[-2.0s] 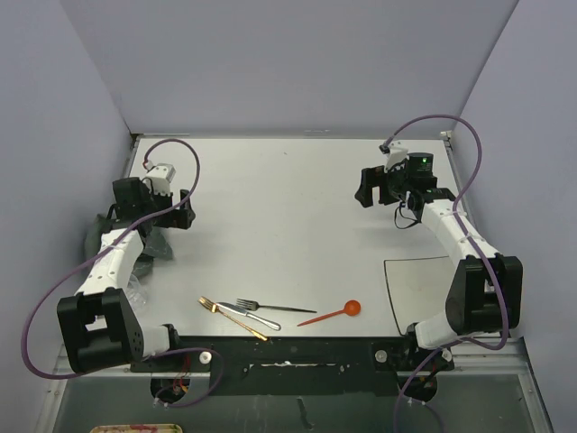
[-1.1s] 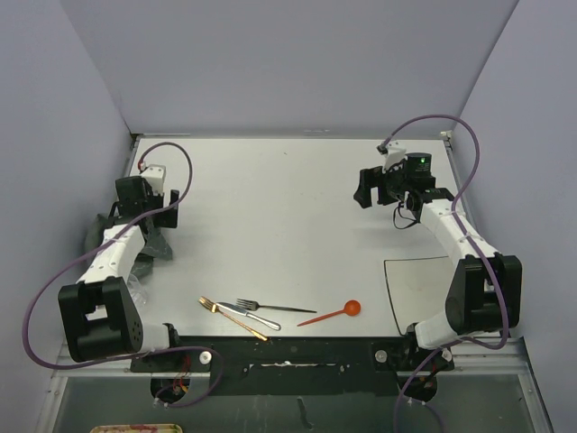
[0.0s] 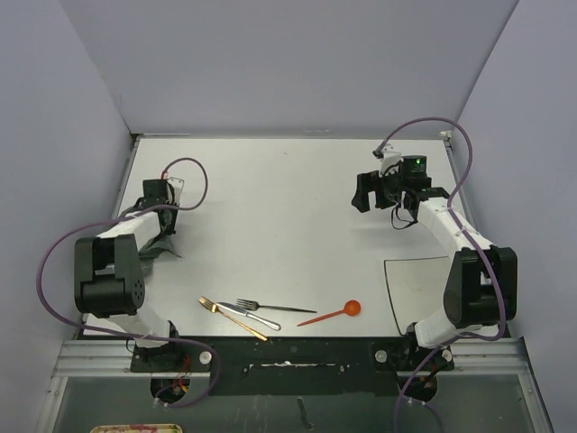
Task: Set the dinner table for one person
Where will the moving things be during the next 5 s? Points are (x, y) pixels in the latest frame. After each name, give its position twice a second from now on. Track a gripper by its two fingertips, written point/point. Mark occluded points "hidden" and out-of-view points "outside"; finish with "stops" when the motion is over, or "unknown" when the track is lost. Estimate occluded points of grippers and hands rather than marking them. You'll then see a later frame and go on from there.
dark grey cloth placemat: (136, 241) (159, 237) (226, 212) (265, 234) (266, 239) (264, 237) stops
robot's left gripper: (162, 228)/(166, 228) (187, 205)/(188, 206) (247, 191)/(248, 192) (283, 229)/(284, 230) (265, 223)/(279, 248) (228, 218)/(247, 239) (221, 213)/(241, 226) (228, 192)/(248, 203) (230, 190)/(246, 200) (230, 197)/(244, 206) (237, 199)/(238, 201)
robot's right gripper: (352, 203)/(378, 195) (352, 203)/(378, 195) (357, 201)/(382, 194) (360, 199)/(385, 193) (345, 201)/(369, 194) (332, 206)/(354, 198) (327, 203)/(347, 194) stops

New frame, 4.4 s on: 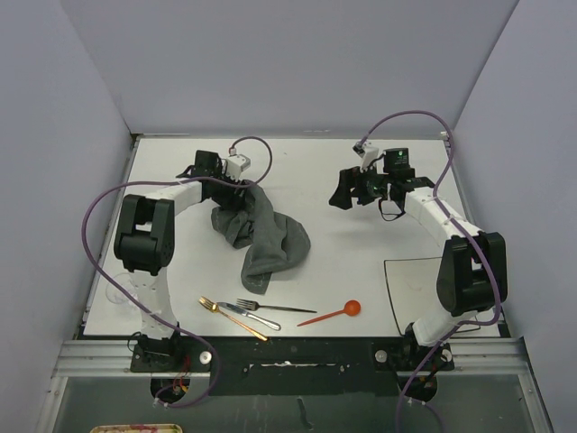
dark grey cloth placemat: (264, 237) (263, 234) (262, 230) (261, 223) (254, 206) stops
robot's left gripper: (231, 197)/(244, 206) (234, 199)/(239, 202) (244, 201)/(246, 201) (240, 171)/(241, 172) (233, 155)/(234, 156) (230, 154)/(231, 155) (231, 155)/(232, 156) (235, 157)/(236, 158) stops
robot's right gripper: (330, 202)/(350, 194) (331, 202)/(351, 194) (331, 202)/(350, 194) (324, 230)/(338, 217) (297, 271)/(305, 251) (279, 277)/(286, 252) (261, 270)/(266, 245) (256, 272)/(260, 249) (255, 265)/(258, 245) (246, 270)/(248, 250) (244, 283)/(246, 266)

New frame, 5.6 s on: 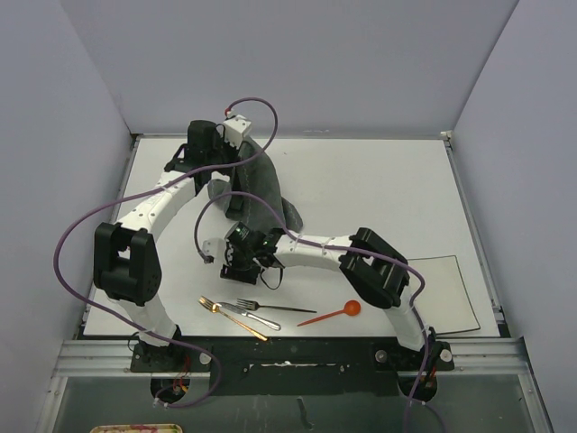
dark grey cloth placemat: (255, 204) (256, 201) (256, 199) (256, 190) (256, 180) (260, 168) (266, 155) (268, 148) (269, 141) (286, 165) (299, 184)
robot's left gripper: (236, 159)/(238, 160) (236, 161)/(238, 162) (236, 161)/(237, 162) (233, 160)/(234, 161) (224, 157)/(225, 158) (215, 132)/(217, 133) (215, 122)/(217, 123) (215, 111)/(216, 112) (220, 99)/(222, 100) (238, 181)/(239, 182) (235, 205)/(239, 211)
robot's right gripper: (242, 278)/(244, 263) (251, 264)/(252, 255) (250, 260)/(251, 258) (265, 239)/(265, 238) (310, 187)/(310, 186) (344, 166)/(345, 165) (357, 151)/(358, 149) (359, 135)/(360, 134) stops

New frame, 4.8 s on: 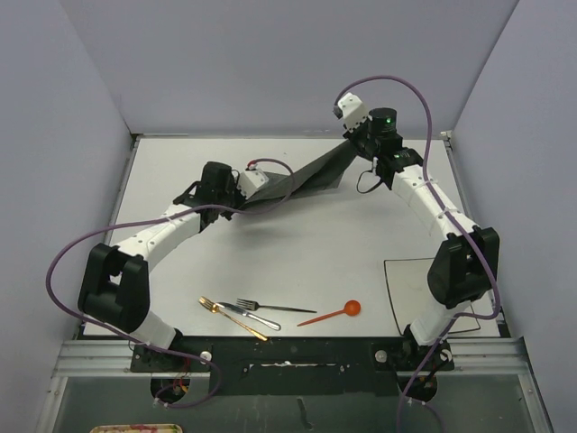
dark grey cloth placemat: (298, 181) (301, 190) stops
robot's left gripper: (235, 201)/(237, 203) (235, 203)/(244, 215) (253, 215)/(262, 230) (259, 212)/(268, 228) (256, 214)/(267, 231) (257, 217)/(268, 232) (262, 217)/(272, 231) (264, 218)/(274, 232) (268, 216)/(278, 231) (269, 225)/(278, 237) (265, 228)/(274, 239)

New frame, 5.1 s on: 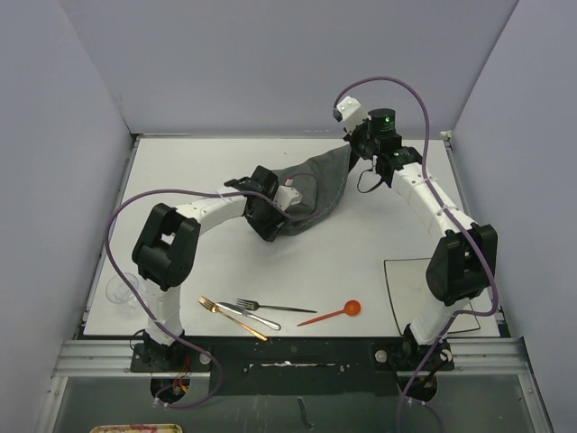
dark grey cloth placemat: (303, 192) (303, 193) (303, 193) (304, 193) (302, 192) (299, 190) (289, 177) (279, 164) (280, 149) (283, 129) (291, 113)
robot's left gripper: (264, 229)/(273, 240) (269, 226)/(277, 236) (271, 228)/(277, 234) (273, 232)/(275, 234) (276, 224)/(276, 224) (260, 202)/(261, 203) (235, 162)/(236, 163) (223, 119)/(224, 119) (216, 98)/(217, 99) (203, 73)/(205, 74) (196, 60)/(198, 61)
robot's right gripper: (362, 139)/(363, 137) (362, 139)/(363, 137) (362, 139)/(363, 138) (361, 139)/(363, 138) (361, 139)/(363, 138) (364, 140)/(366, 139) (367, 138)/(368, 136) (370, 134)/(372, 133) (373, 117)/(375, 116) (385, 96)/(386, 95) (393, 81)/(394, 81)

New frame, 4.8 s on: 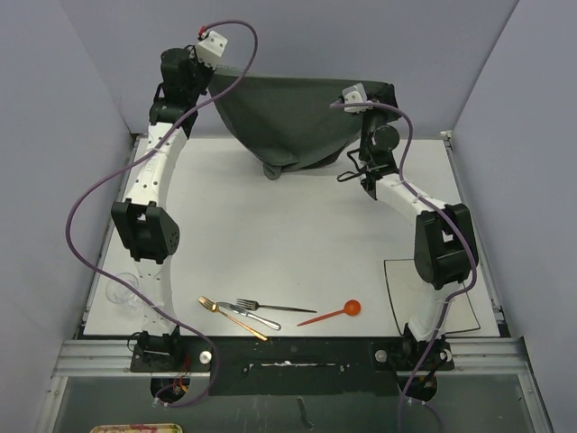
dark grey cloth placemat: (291, 118) (290, 107) (288, 109) (281, 119) (278, 114) (279, 106) (277, 115) (276, 146) (275, 175) (271, 194) (268, 214)
robot's left gripper: (198, 65)/(199, 66) (187, 43)/(189, 44) (174, 20)/(176, 21) (183, 42)/(184, 43) (181, 36)/(183, 37) (176, 22)/(178, 22) (178, 36)/(180, 36) (194, 113)/(195, 114) (206, 149)/(207, 150) (215, 186)/(216, 188) (213, 231)/(213, 233)
robot's right gripper: (391, 85)/(392, 84) (398, 76)/(399, 76) (400, 69)/(402, 69) (390, 80)/(391, 79) (381, 76)/(383, 76) (388, 64)/(390, 64) (379, 78)/(380, 77) (363, 121)/(365, 121) (345, 164)/(346, 163) (334, 209)/(335, 208) (338, 230)/(338, 228)

